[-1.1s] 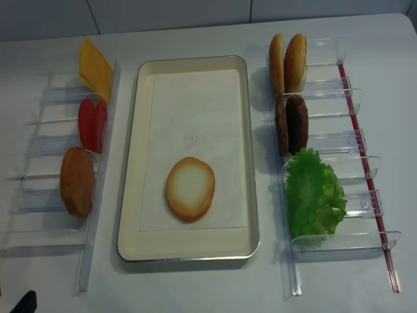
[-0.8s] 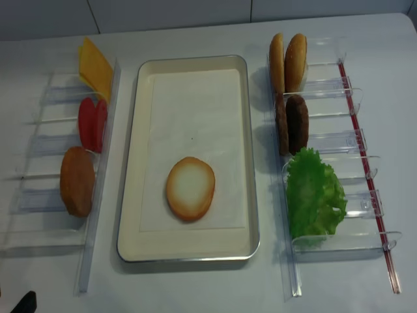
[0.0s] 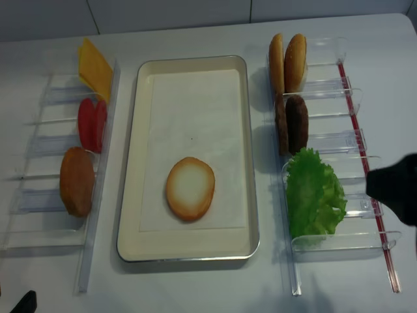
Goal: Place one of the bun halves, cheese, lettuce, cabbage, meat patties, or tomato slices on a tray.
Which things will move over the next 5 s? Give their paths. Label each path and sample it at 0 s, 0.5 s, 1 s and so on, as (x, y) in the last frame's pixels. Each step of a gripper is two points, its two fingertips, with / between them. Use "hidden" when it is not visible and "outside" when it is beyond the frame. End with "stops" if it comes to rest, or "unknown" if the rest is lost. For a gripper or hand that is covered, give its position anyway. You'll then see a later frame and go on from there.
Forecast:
green lettuce leaf: (306, 194) (305, 194) (302, 187) (261, 178) (177, 184) (175, 188) (185, 188) (188, 186) stops
right gripper: outside outside (295, 179)/(304, 177) (259, 167)/(263, 164) (174, 173)/(177, 171) (176, 177)/(179, 173) (191, 176)/(193, 172) (195, 163)/(198, 156) (200, 142)/(204, 132) (236, 69)/(241, 59) outside

